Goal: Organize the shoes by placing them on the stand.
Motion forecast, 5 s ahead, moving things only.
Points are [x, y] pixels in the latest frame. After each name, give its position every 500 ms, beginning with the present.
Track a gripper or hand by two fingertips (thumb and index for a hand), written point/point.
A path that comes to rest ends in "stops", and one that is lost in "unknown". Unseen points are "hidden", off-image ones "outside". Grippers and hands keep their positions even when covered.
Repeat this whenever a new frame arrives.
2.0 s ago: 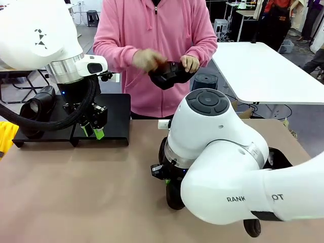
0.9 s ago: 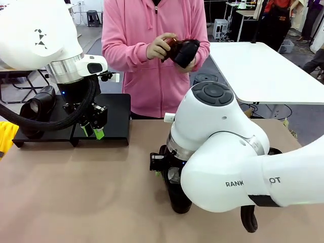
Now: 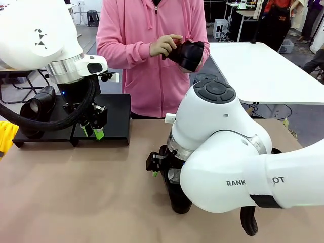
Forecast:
black leather shoe: [176, 179] [176, 179] [176, 179] [176, 179] [176, 179] [176, 179] [176, 179] [176, 179] [175, 179] [176, 179] [173, 165]
black leather shoe: [187, 55] [186, 53] [195, 51] [193, 53] [194, 49] [195, 45] [197, 41] [203, 41] [196, 49] [195, 53] [196, 53]
brown wooden shoe brush: [172, 48] [172, 48] [175, 49] [175, 47] [174, 48] [173, 48] [172, 50] [169, 56] [176, 47] [180, 46] [182, 45]
hand on the left: [172, 39]/[182, 37] [171, 41]/[178, 42] [173, 43]/[180, 46] [173, 39]/[181, 41] [173, 40]/[180, 45] [173, 42]/[179, 49] [173, 44]/[177, 53] [169, 49]/[169, 58] [175, 39]/[180, 39] [178, 37]/[186, 35] [179, 37]/[187, 35]
hand on the right: [198, 58]/[181, 68] [195, 57]/[177, 67] [196, 56]/[182, 62] [195, 56]/[183, 64] [198, 51]/[185, 57] [200, 47]/[187, 51] [203, 43]/[191, 46] [208, 41]/[202, 50] [205, 43]/[198, 59] [206, 44]/[199, 63] [206, 45]/[198, 64]
robot's left gripper: [101, 137]/[92, 134] [101, 137]/[91, 134] [123, 152]/[112, 150] [151, 166]/[139, 166] [156, 166]/[144, 166] [168, 165]/[156, 167] [174, 176]/[162, 178] [176, 184]/[164, 186] [173, 189]/[164, 191] [169, 190]/[168, 190] [170, 180]/[169, 180]
robot's right gripper: [183, 176]/[155, 173] [186, 173]/[157, 170] [239, 152]/[209, 142] [259, 158]/[229, 145] [260, 155]/[230, 142] stops

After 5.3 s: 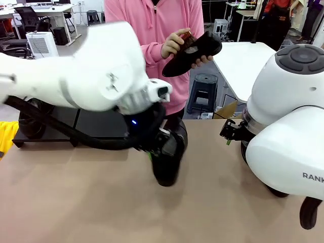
black leather shoe: [170, 151] [149, 141] [152, 140] [121, 124] [90, 108] [75, 103] [71, 105] [66, 107] [61, 108] stops
black leather shoe: [192, 55] [202, 53] [194, 59] [195, 56] [195, 53] [198, 50] [203, 48] [207, 45] [198, 52] [205, 52] [202, 59]
brown wooden shoe brush: [186, 41] [180, 51] [181, 52] [181, 50] [180, 48] [178, 49] [175, 54] [171, 58] [174, 59] [171, 65] [158, 69]
hand on the left: [180, 33]/[190, 29] [178, 43]/[186, 42] [180, 41]/[188, 41] [179, 41]/[187, 41] [178, 40]/[186, 41] [176, 42]/[182, 45] [173, 46]/[175, 51] [171, 51]/[169, 57] [173, 48]/[179, 47] [170, 56]/[176, 54] [156, 61]/[161, 61]
hand on the right: [202, 47]/[193, 65] [209, 49]/[202, 64] [204, 50]/[198, 68] [203, 51]/[196, 65] [202, 53]/[194, 62] [204, 51]/[196, 60] [208, 48]/[202, 57] [212, 44]/[207, 55] [207, 45]/[202, 61] [211, 48]/[206, 63] [210, 57]/[199, 69]
robot's left gripper: [159, 161]/[158, 161] [136, 148]/[134, 148] [137, 146]/[136, 146] [105, 137]/[104, 137] [68, 116]/[67, 116] [57, 117]/[57, 117] [58, 119]/[57, 119] [55, 121]/[55, 121] [46, 120]/[45, 121] [47, 119]/[46, 119] [49, 118]/[48, 118]

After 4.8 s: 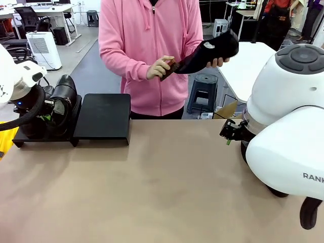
black leather shoe: [209, 53] [193, 69] [185, 70] [222, 91] [244, 104] hidden hidden hidden hidden hidden [297, 165]
brown wooden shoe brush: [169, 69] [141, 69] [140, 82] [148, 83] [155, 85] [158, 89] [158, 91] [151, 87] [142, 83] [137, 79] [133, 73]
hand on the left: [168, 60]/[174, 58] [140, 62]/[140, 66] [140, 74]/[139, 82] [149, 76]/[148, 84] [156, 78]/[154, 87] [160, 83]/[157, 92] [161, 86]/[157, 96] [152, 81]/[149, 93] [142, 77]/[141, 89] [136, 73]/[137, 85] [132, 66]/[131, 78]
hand on the right: [213, 51]/[209, 64] [206, 66]/[185, 76] [194, 60]/[181, 77] [224, 82]/[223, 90] [250, 102]/[256, 105] [269, 120]/[275, 124] [275, 132]/[282, 137] [232, 120]/[237, 123] [193, 110]/[197, 112] [185, 108]/[188, 112] [182, 113]/[185, 118]
robot's left gripper: [48, 118]/[47, 119] [48, 119]/[47, 119] [51, 117]/[43, 118] [53, 114]/[40, 115] [53, 115]/[41, 116] [53, 115]/[41, 116] [43, 92]/[29, 93] [77, 132]/[67, 129] [78, 140]/[68, 136] [80, 145]/[70, 140] [79, 145]/[70, 140]
robot's right gripper: [260, 155]/[230, 142] [260, 155]/[230, 142] [260, 155]/[230, 142] [260, 155]/[230, 142] [260, 155]/[230, 142] [260, 155]/[230, 142] [260, 155]/[230, 142] [260, 155]/[230, 142] [260, 155]/[230, 142] [260, 155]/[230, 142] [282, 156]/[249, 148]

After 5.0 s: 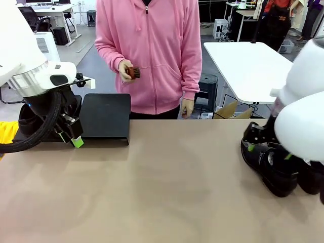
robot's right gripper: [282, 156]/[249, 148] [291, 157]/[257, 150] [288, 159]/[256, 158] [311, 161]/[281, 161] [305, 159]/[283, 161] [293, 162]/[280, 164] [291, 162]/[279, 164] [292, 166]/[280, 168] [291, 169]/[280, 171] [287, 171]/[285, 171] [286, 168]/[285, 168]

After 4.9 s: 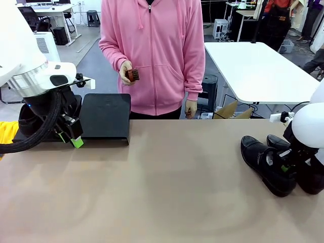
black leather shoe: [268, 166] [256, 150] [218, 166] [183, 191] [180, 191] stops
robot's left gripper: [79, 145]/[70, 140] [79, 145]/[70, 140] [79, 145]/[70, 141] [79, 145]/[70, 141] [79, 145]/[70, 141] [79, 145]/[70, 141] [79, 145]/[70, 141] [79, 145]/[70, 141] [79, 145]/[70, 141] [87, 150]/[77, 144] [152, 182]/[139, 175]
robot's right gripper: [286, 170]/[285, 170] [277, 155]/[275, 155] [233, 170]/[231, 170] [197, 199]/[196, 199] [189, 200]/[188, 200] [196, 197]/[186, 196] [214, 189]/[189, 186] [222, 189]/[191, 186] [221, 189]/[190, 186] [240, 175]/[209, 167] [293, 158]/[261, 142]

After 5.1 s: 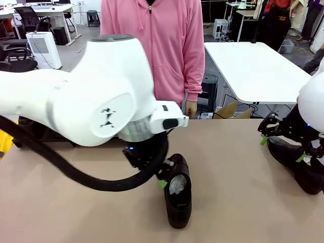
black leather shoe: [177, 191] [177, 191] [177, 191] [177, 191] [177, 191] [176, 191] [177, 192] [157, 166] [113, 125] [86, 103] [85, 103]
robot's left gripper: [162, 184]/[149, 177] [173, 182]/[158, 175] [200, 193]/[182, 189] [202, 195]/[186, 193] [203, 200]/[187, 198] [192, 201]/[186, 200] [190, 202]/[189, 202] [190, 187]/[188, 187] [115, 127]/[113, 127] [93, 108]/[92, 108] [92, 110]/[90, 109]

